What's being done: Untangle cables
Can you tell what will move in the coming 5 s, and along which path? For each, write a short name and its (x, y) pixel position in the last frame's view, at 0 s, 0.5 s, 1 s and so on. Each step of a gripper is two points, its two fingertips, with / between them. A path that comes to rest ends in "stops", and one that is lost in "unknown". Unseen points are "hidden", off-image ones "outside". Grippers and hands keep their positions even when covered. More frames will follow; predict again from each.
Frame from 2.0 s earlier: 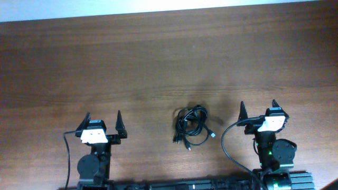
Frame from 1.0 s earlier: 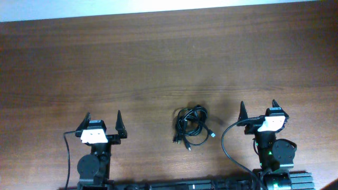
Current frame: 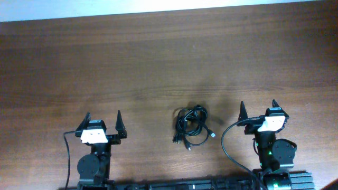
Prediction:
robot's left gripper: (90, 113)/(119, 111) (90, 113)/(119, 111) (86, 114)/(116, 112) (84, 106)/(115, 106) (96, 94)/(124, 99) (105, 88)/(131, 95) (110, 88)/(135, 96) (129, 90)/(150, 100) (149, 108)/(170, 116) (157, 117)/(179, 123) (162, 118)/(184, 126)
robot's right gripper: (243, 102)/(271, 101) (243, 102)/(271, 101) (243, 102)/(271, 101) (243, 102)/(271, 101) (243, 102)/(271, 101) (243, 102)/(271, 101) (243, 102)/(271, 101) (243, 102)/(271, 101) (244, 101)/(271, 101) (254, 101)/(284, 103) (227, 96)/(250, 93)

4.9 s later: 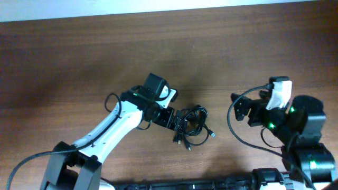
tangled black cable bundle: (192, 125) (191, 126) (190, 126) (189, 124) (189, 118) (198, 96) (208, 88) (202, 87) (203, 101) (193, 86) (185, 73)
robot's left gripper: (161, 117)/(182, 124) (160, 121)/(182, 129) (169, 122)/(187, 129) (180, 119)/(182, 120) (181, 109)/(183, 110) (189, 83)/(190, 85) (198, 77)/(198, 78) (190, 75)/(191, 76) (195, 87)/(195, 87) (192, 77)/(192, 77) (174, 63)/(174, 63)
robot's right gripper: (231, 95)/(256, 92) (223, 97)/(245, 93) (223, 98)/(245, 94) (223, 99)/(245, 95) (222, 103)/(245, 101) (221, 104)/(242, 100) (217, 102)/(236, 96) (217, 98)/(235, 89) (218, 93)/(220, 91) (219, 91)/(219, 91) (215, 97)/(223, 87)

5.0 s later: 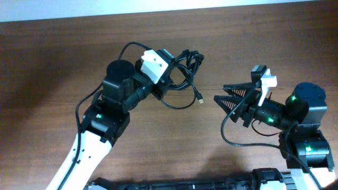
tangled black cable bundle: (185, 73) (194, 87) (201, 97) (206, 97) (200, 109) (200, 121) (202, 120) (204, 118) (205, 97) (210, 72) (212, 65)
robot's left gripper: (174, 63)/(174, 63) (188, 75)/(188, 75) (199, 89)/(199, 89) (188, 59)/(203, 92) (157, 64)/(173, 90) (169, 87)/(172, 109) (170, 92)/(173, 110) (180, 101)/(181, 108) (172, 79)/(181, 94) (173, 71)/(184, 76) (207, 77)/(216, 73)
robot's right gripper: (215, 97)/(223, 87) (216, 93)/(230, 79) (215, 97)/(221, 85) (218, 90)/(219, 90) (214, 106)/(214, 105) (214, 118)/(214, 118) (215, 117)/(215, 117) (215, 118)/(215, 117) (220, 91)/(220, 90) (234, 64)/(234, 64) (235, 61)/(235, 61)

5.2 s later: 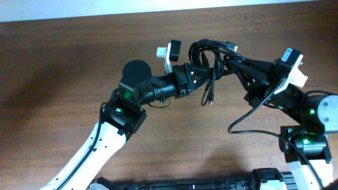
tangled black cable bundle: (212, 62) (212, 61) (213, 62) (210, 59) (195, 53) (197, 53) (212, 61) (214, 60) (215, 58) (210, 53) (208, 52)
robot's left gripper: (211, 75)/(215, 72) (212, 63)/(214, 64) (209, 63)/(211, 65) (205, 58)/(207, 60) (187, 55)/(188, 56) (194, 56)/(196, 57) (205, 60)/(211, 66) (204, 60)/(216, 73) (211, 63)/(211, 63) (204, 54)/(204, 54) (206, 57)/(207, 57)
robot's right gripper: (232, 60)/(232, 59) (223, 75)/(232, 58) (225, 76)/(233, 63) (227, 72)/(227, 72) (225, 75)/(228, 70) (218, 89)/(234, 59) (226, 74)/(227, 74) (229, 71)/(229, 70) (227, 74)/(229, 70) (219, 93)/(233, 59) (222, 87)/(232, 62)

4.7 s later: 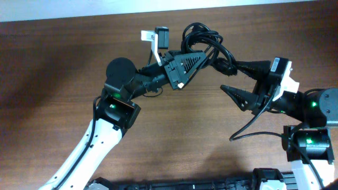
tangled black cable bundle: (207, 51) (209, 54) (211, 59) (214, 66) (211, 63) (206, 62) (199, 56) (178, 33) (183, 38) (192, 56) (198, 70)
robot's left gripper: (203, 54)/(203, 54) (207, 59)/(207, 59) (209, 64)/(209, 65) (210, 73)/(211, 73) (209, 68)/(209, 69) (203, 68)/(204, 68) (196, 60)/(196, 60) (172, 37)/(173, 37) (176, 43)/(176, 43) (182, 60)/(183, 61) (189, 73)/(190, 74)
robot's right gripper: (222, 85)/(231, 64) (223, 85)/(231, 64) (225, 81)/(235, 59) (228, 76)/(235, 62) (231, 68)/(231, 67) (229, 68)/(229, 68) (227, 68)/(227, 67) (230, 67)/(233, 63) (225, 77)/(230, 66) (219, 95)/(230, 63) (218, 106)/(224, 72)

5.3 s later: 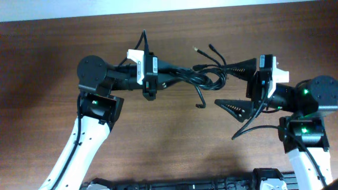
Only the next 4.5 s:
tangled black cable bundle: (201, 75) (194, 67) (209, 73) (215, 67) (229, 59) (242, 51) (247, 53) (238, 70) (218, 89) (213, 93)
robot's left gripper: (189, 73)/(189, 74) (179, 64)/(179, 66) (197, 74)/(197, 76) (201, 68)/(202, 70) (202, 77)/(202, 79) (202, 58)/(203, 101) (181, 52)/(192, 71) (182, 54)/(191, 65) (186, 55)/(186, 94) (187, 65)/(187, 84)
robot's right gripper: (217, 99)/(222, 68) (228, 79)/(236, 61) (228, 82)/(232, 67) (228, 83)/(229, 77) (229, 83)/(229, 77) (238, 72)/(238, 72) (265, 60)/(265, 60) (258, 74)/(258, 73) (243, 82)/(243, 82) (234, 88)/(234, 88)

